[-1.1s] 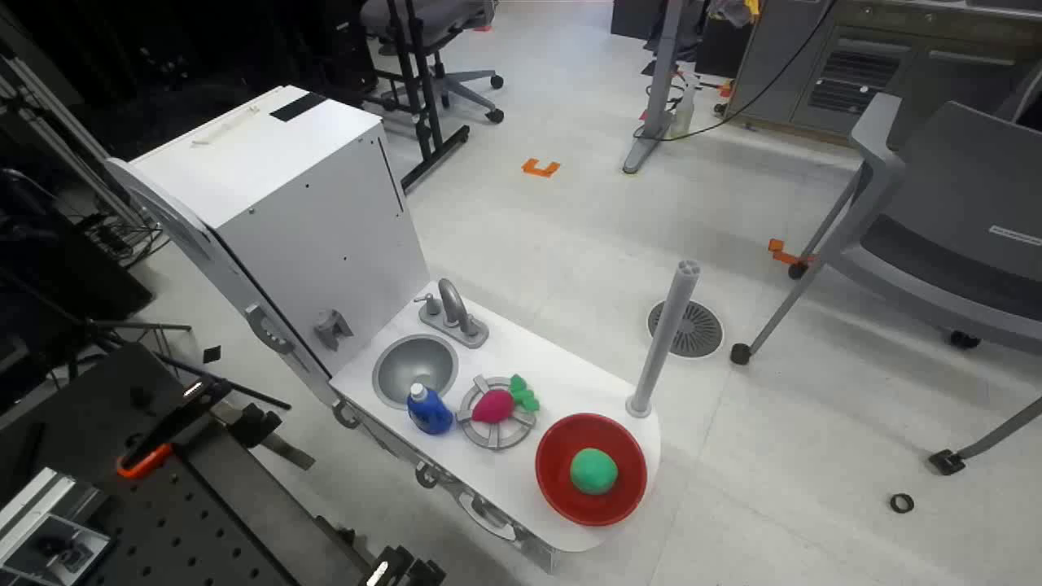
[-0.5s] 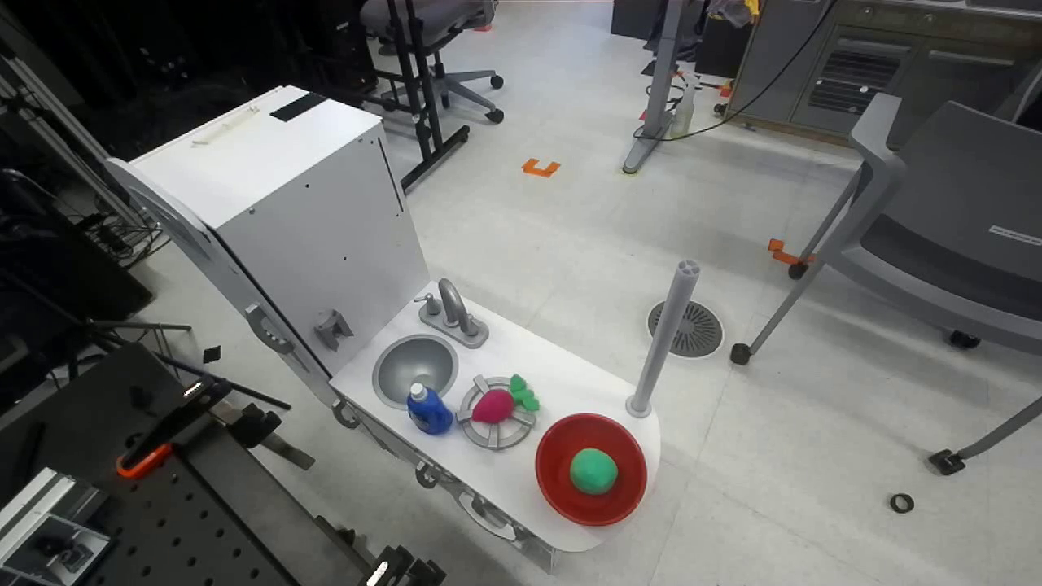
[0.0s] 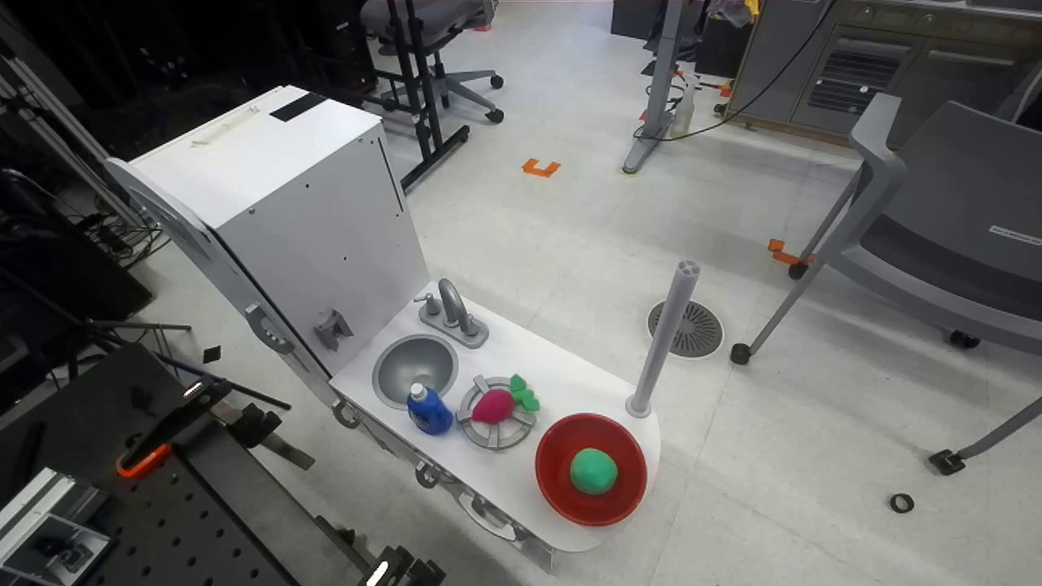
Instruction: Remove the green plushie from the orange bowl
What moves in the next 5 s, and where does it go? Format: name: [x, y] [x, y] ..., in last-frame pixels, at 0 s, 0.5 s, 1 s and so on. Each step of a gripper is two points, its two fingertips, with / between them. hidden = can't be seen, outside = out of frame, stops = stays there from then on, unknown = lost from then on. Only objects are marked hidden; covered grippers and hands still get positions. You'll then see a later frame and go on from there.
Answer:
green plushie: [593, 472] [593, 472] [593, 472] [593, 472] [593, 472] [593, 475] [593, 478] [578, 475] [556, 470] [544, 466] [478, 447]
gripper: outside [345, 303]/[303, 240] [500, 389]/[462, 331] [569, 454]/[533, 398] [608, 499]/[578, 441] [612, 504]/[587, 450] [598, 501]/[581, 460] [585, 490]/[581, 478] [553, 471]/[551, 465] [538, 471]/[536, 465] [472, 450]/[469, 444]

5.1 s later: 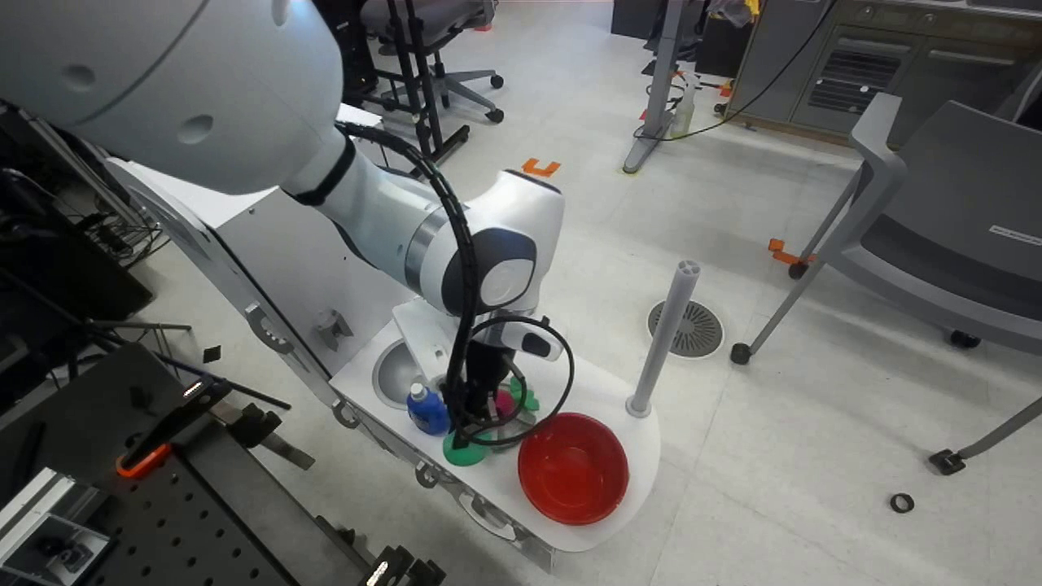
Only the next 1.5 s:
green plushie: [467, 444] [455, 466] [477, 470] [493, 472]
gripper: [463, 448]/[459, 442] [447, 466]/[443, 460] [473, 476]/[470, 470] [492, 479]/[486, 470]

